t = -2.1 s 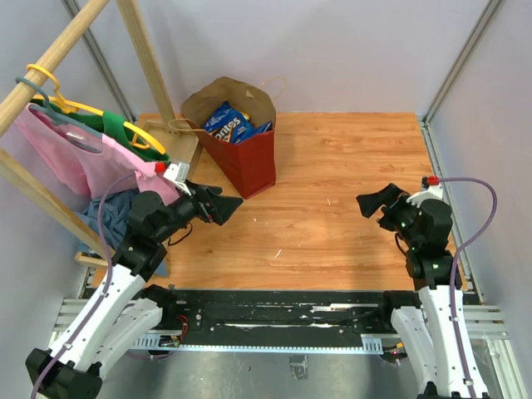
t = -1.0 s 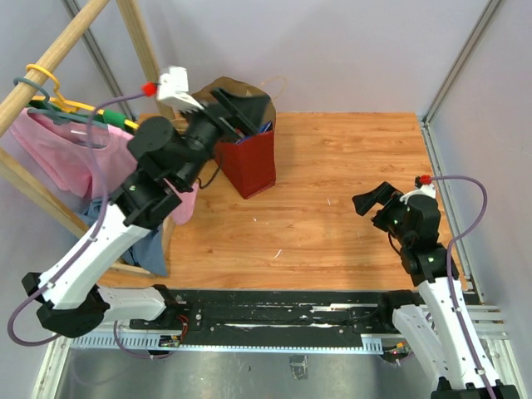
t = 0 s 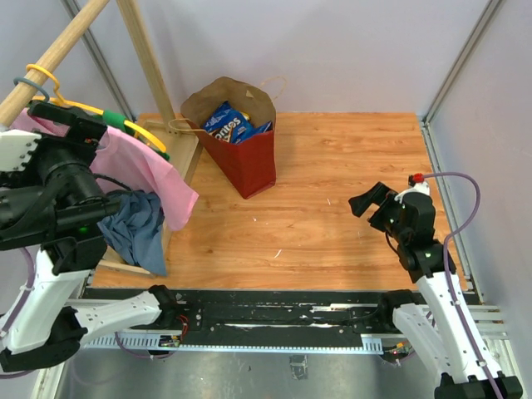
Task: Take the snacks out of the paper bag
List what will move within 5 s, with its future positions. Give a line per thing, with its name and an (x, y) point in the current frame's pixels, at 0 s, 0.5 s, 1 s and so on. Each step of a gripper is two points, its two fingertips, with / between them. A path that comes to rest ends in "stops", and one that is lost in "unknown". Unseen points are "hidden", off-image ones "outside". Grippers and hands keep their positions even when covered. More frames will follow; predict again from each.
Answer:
pink T-shirt with teal hanger: (105, 163) (101, 162) (100, 158) (96, 144) (98, 128) (110, 109) (118, 96) (131, 89) (140, 91) (148, 93) (147, 92)
yellow hanger with green top: (101, 121) (98, 119) (88, 110) (77, 89) (91, 63) (111, 37) (129, 22) (147, 15) (160, 23) (163, 32) (164, 32)
robot's left gripper: (53, 145)/(76, 104) (92, 141)/(122, 107) (97, 126)/(125, 100) (116, 108)/(121, 105) (128, 93)/(133, 90) (148, 68)/(151, 64) (160, 47)/(164, 44) (169, 42)/(195, 31) (165, 52)/(197, 43) (192, 151)/(217, 156) (206, 188)/(227, 184)

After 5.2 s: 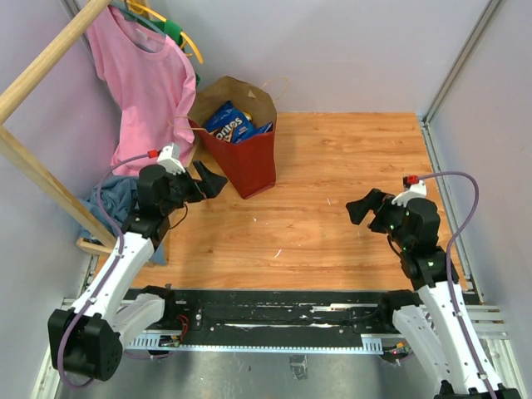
red paper bag: (236, 136) (236, 136) (236, 136) (236, 136) (236, 136) (239, 138) (261, 144) (301, 155) (309, 174) (304, 190) (304, 193)
blue Doritos bag: (234, 127) (234, 127) (234, 127) (234, 127) (234, 127) (237, 128) (256, 138) (296, 155) (306, 176) (297, 198) (295, 210)
yellow M&M's packet: (246, 117) (246, 117) (246, 117) (246, 117) (246, 117) (249, 119) (263, 123) (288, 133) (290, 155) (277, 184) (270, 198)
green snack packet: hidden hidden hidden hidden hidden hidden hidden (346, 147) (337, 166) hidden hidden
robot's left gripper: (204, 182)/(226, 178) (204, 171)/(225, 167) (204, 182)/(226, 180) (215, 198)/(232, 197) (218, 216)/(234, 213) (219, 229)/(233, 225) (219, 228)/(233, 224) (220, 229)/(234, 224) (221, 231)/(235, 224) (228, 216)/(246, 215) (231, 209)/(258, 213)
robot's right gripper: (347, 204)/(373, 210) (324, 187)/(353, 185) (298, 144)/(329, 140) (300, 130)/(332, 126) (269, 116)/(289, 112) (272, 124)/(273, 123) (294, 127)/(294, 126) (346, 113)/(346, 113) (341, 148)/(344, 147) (340, 183)/(369, 175) (344, 220)/(373, 217)

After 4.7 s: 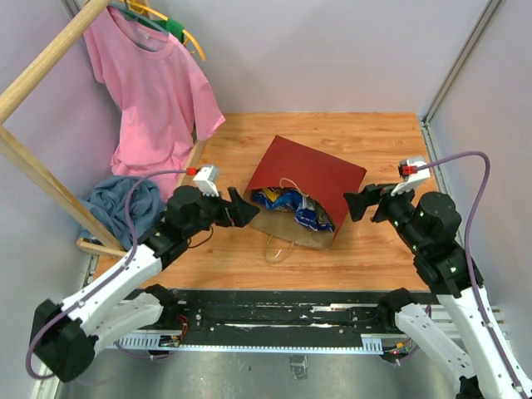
red paper bag: (304, 192) (303, 193) (304, 194) (304, 194) (306, 194) (310, 181) (301, 170) (287, 156) stops
blue Doritos bag: (295, 206) (294, 212) (294, 216) (294, 220) (296, 221) (306, 210) (296, 196) (292, 179) (292, 174) (291, 176) (289, 178)
yellow M&M's packet: (271, 195) (269, 200) (269, 203) (269, 205) (269, 207) (284, 202) (275, 189) (269, 178) stops
purple snack packet: hidden hidden hidden hidden hidden hidden (282, 178) (273, 167) stops
robot's left gripper: (236, 205)/(258, 208) (224, 205)/(252, 210) (229, 199)/(256, 209) (242, 199)/(250, 203) (254, 203)/(254, 203) (258, 198)/(258, 198) (249, 176)/(249, 176) (246, 172)/(246, 172) (255, 165)/(256, 165) (238, 179)/(264, 179) (228, 188)/(255, 189)
robot's right gripper: (345, 192)/(376, 185) (344, 228)/(372, 225) (322, 245)/(348, 236) (339, 231)/(351, 231) (349, 228)/(349, 228) (353, 214)/(354, 214) (323, 187)/(324, 187) (319, 158)/(320, 157) (320, 158)/(344, 152) (303, 207)/(328, 192) (297, 194)/(318, 176)

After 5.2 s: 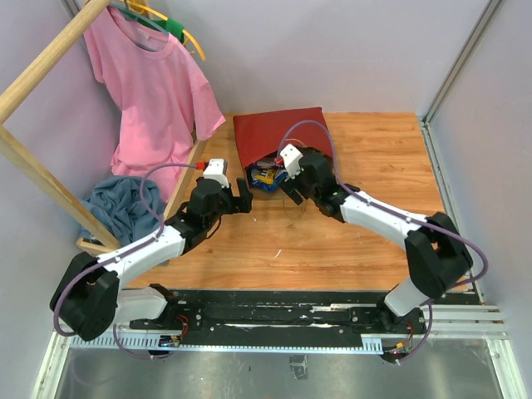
blue Doritos bag: (288, 178) (287, 179) (288, 198) (318, 235) (352, 186) (376, 144) (369, 164) (371, 179) (371, 180) (372, 187) (372, 188)
yellow M&M's packet: (266, 176) (266, 176) (282, 194) (280, 218) stops
robot's left gripper: (225, 192)/(251, 193) (216, 195)/(243, 194) (215, 196)/(241, 195) (215, 197)/(241, 197) (216, 199)/(242, 199) (217, 201)/(242, 202) (221, 206)/(246, 207) stops
robot's right gripper: (293, 187)/(312, 170) (299, 177)/(303, 173) (309, 189)/(309, 188) (326, 203)/(327, 203) (369, 155)/(369, 155) (387, 118)/(387, 119) (376, 130)/(378, 133) (390, 147)/(414, 162) (369, 158)/(377, 160) (362, 206)/(364, 207) (370, 184)/(379, 190)

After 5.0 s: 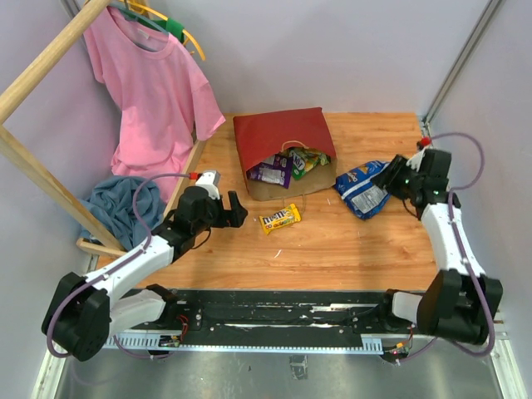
blue Doritos bag: (372, 188) (375, 187) (374, 188) (371, 185) (371, 160) (368, 148) (367, 147) (367, 147) (367, 147) (368, 150) (369, 156)
robot's left gripper: (222, 209)/(246, 211) (221, 208)/(245, 210) (223, 211)/(248, 212) (225, 213)/(249, 215) (229, 215)/(253, 217) (233, 205)/(257, 206) (226, 195)/(252, 196) (226, 197)/(251, 198) (226, 191)/(251, 192) (228, 191)/(252, 191) (218, 196)/(243, 196)
robot's right gripper: (372, 180)/(381, 185) (401, 143)/(411, 148) (389, 176)/(399, 181) (382, 178)/(394, 184) (373, 147)/(394, 154) (359, 123)/(376, 134) (375, 112)/(398, 125) (348, 160)/(366, 166) (345, 160)/(351, 162) (352, 166)/(359, 169) (349, 174)/(370, 182)

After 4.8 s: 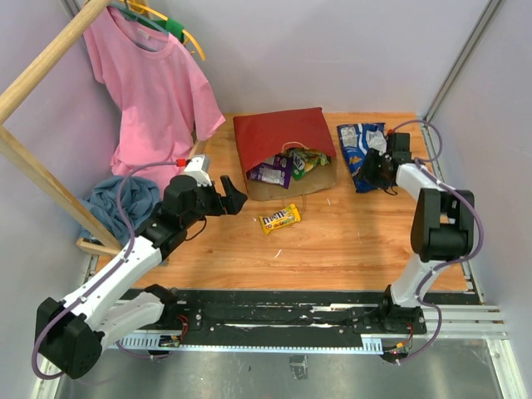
yellow M&M's packet: (280, 219) (280, 219) (280, 219) (280, 219) (280, 218) (278, 218) (310, 213) (364, 219) (381, 220) (382, 214) (382, 211)
robot's right gripper: (356, 177)/(369, 183) (344, 192)/(366, 199) (307, 222)/(328, 223) (297, 224)/(314, 224) (292, 218)/(300, 219) (293, 220)/(293, 220) (317, 215)/(317, 215) (378, 221)/(379, 221) (393, 232)/(394, 232) (391, 209)/(402, 224) (373, 205)/(393, 219)

